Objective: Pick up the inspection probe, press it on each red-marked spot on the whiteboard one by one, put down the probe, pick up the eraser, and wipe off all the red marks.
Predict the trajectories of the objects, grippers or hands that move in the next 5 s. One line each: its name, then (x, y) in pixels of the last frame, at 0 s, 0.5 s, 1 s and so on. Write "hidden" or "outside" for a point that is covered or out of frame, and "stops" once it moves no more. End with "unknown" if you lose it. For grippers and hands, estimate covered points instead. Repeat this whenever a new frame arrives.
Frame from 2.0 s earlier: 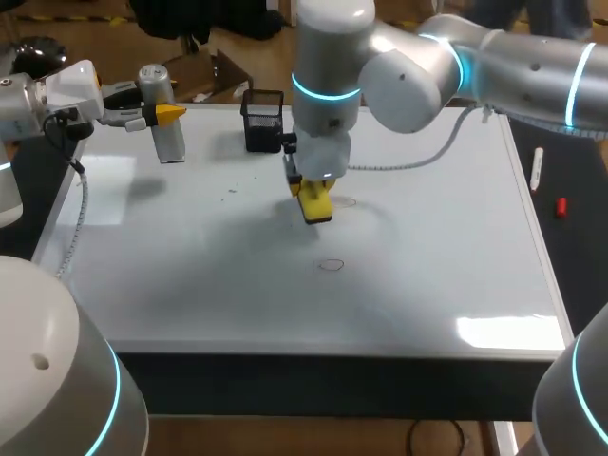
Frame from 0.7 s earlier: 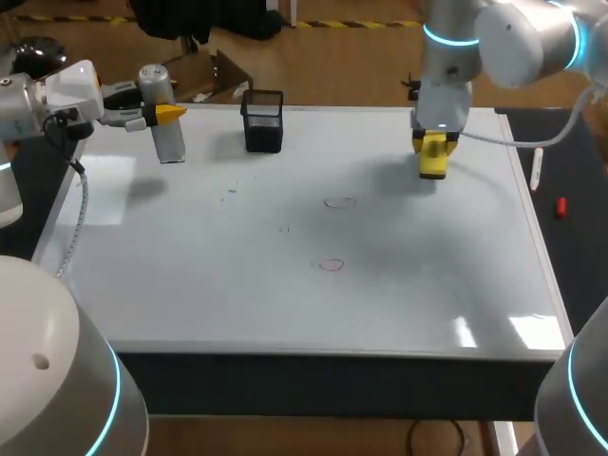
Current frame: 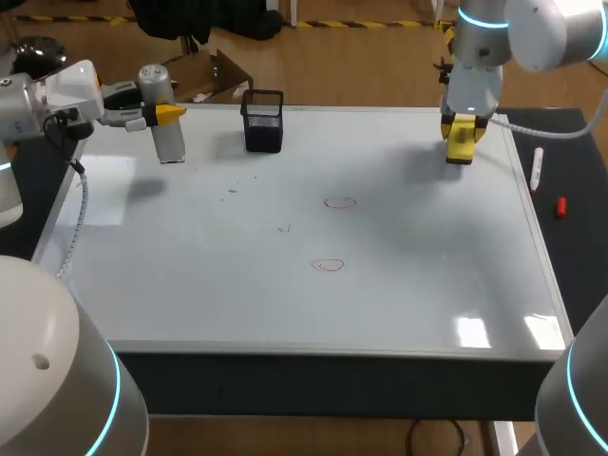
grey cylindrical inspection probe: (162, 115) (162, 115) (194, 113) (256, 131) (307, 146) (335, 157) (338, 160) (338, 160) (338, 161) (337, 162) (302, 142)
robot's left gripper: (173, 95) (173, 95) (203, 94) (268, 112) (321, 128) (350, 139) (353, 143) (353, 144) (352, 147) (351, 148) (344, 126)

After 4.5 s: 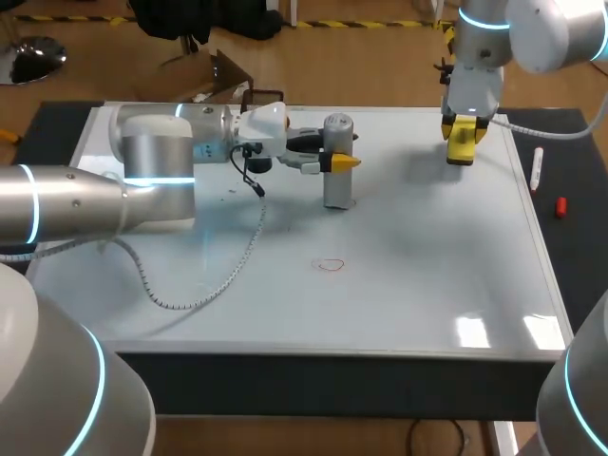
grey cylindrical inspection probe: (337, 162) (302, 142) (266, 123) (216, 113) (177, 114) (167, 116) stops
yellow whiteboard eraser: (462, 142) (462, 142) (462, 142) (462, 142) (462, 142) (458, 142) (445, 144) (396, 162) (354, 176) (331, 185) (326, 194)
robot's left gripper: (351, 148) (344, 126) (293, 99) (224, 92) (181, 95) (175, 97) stops
robot's right gripper: (463, 137) (463, 137) (463, 137) (463, 137) (463, 137) (463, 137) (446, 138) (395, 155) (351, 167) (326, 176) (321, 188)

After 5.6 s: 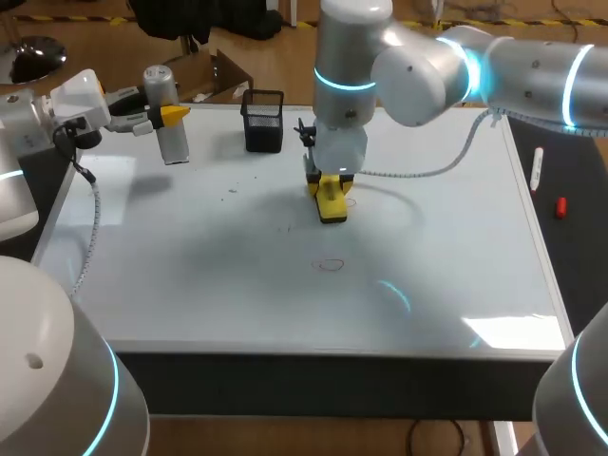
yellow whiteboard eraser: (331, 199) (349, 196) (368, 194) (357, 183) (332, 184) (319, 198) (322, 203) (342, 201) (359, 200) (370, 192) (378, 177)
robot's right gripper: (330, 193) (349, 190) (374, 189) (356, 167) (330, 176) (319, 190) (323, 198) (341, 197) (363, 195) (372, 189) (381, 167)

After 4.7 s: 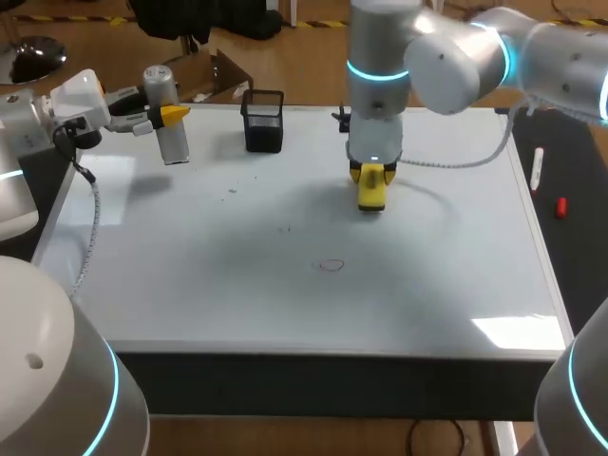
grey cylindrical inspection probe: (166, 116) (166, 116) (166, 116) (166, 116) (166, 116) (166, 116) (167, 116) (205, 127) (265, 166) (302, 203) (318, 220)
yellow whiteboard eraser: (372, 187) (381, 170) (402, 147) (432, 130) (449, 132) (454, 134) stops
robot's left gripper: (175, 96) (175, 96) (175, 96) (175, 96) (175, 96) (175, 96) (178, 96) (218, 111) (278, 148) (318, 187) (333, 205)
robot's right gripper: (373, 179) (381, 163) (400, 138) (434, 123) (452, 126) stops

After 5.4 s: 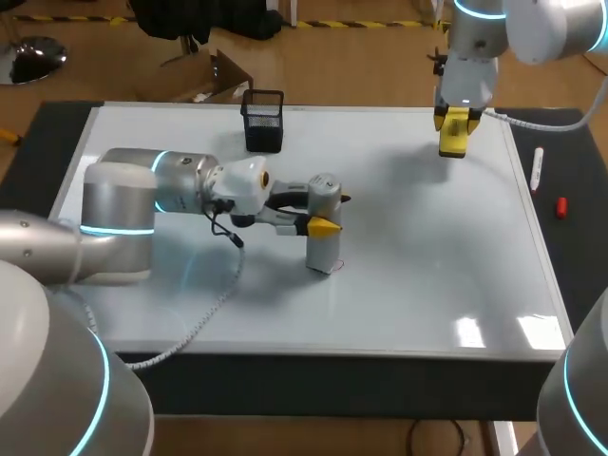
grey cylindrical inspection probe: (323, 224) (323, 222) (323, 215) (315, 199) (268, 161) (212, 138) (182, 130) (173, 128) stops
yellow whiteboard eraser: (454, 134) (454, 134) (454, 134) (454, 134) (454, 134) (454, 134) (454, 134) (454, 134) (441, 138) (401, 152) (355, 187)
robot's left gripper: (338, 210) (337, 211) (336, 211) (332, 185) (282, 146) (219, 118) (183, 111) stops
robot's right gripper: (455, 128) (455, 128) (455, 128) (455, 128) (455, 128) (455, 128) (455, 128) (455, 128) (441, 131) (401, 144) (349, 174)

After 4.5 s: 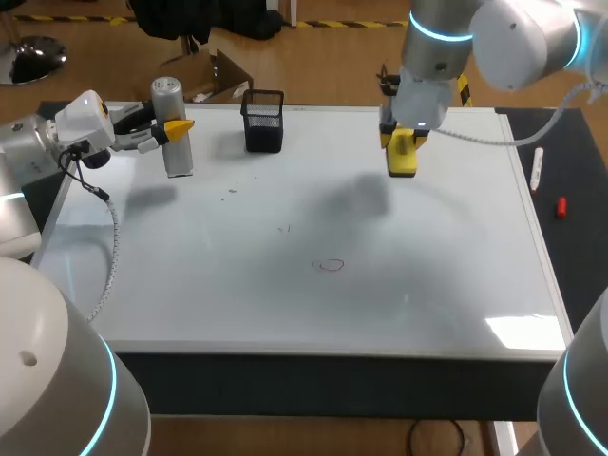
yellow whiteboard eraser: (401, 152) (355, 187) (324, 212) (316, 220) (308, 238) (299, 262) (311, 268) (323, 274) (342, 278) (349, 277) (321, 264)
robot's right gripper: (401, 144) (349, 174) (321, 202) (315, 211) (309, 216) (292, 256) (301, 266) (318, 267) (344, 271) (351, 269) (317, 250)

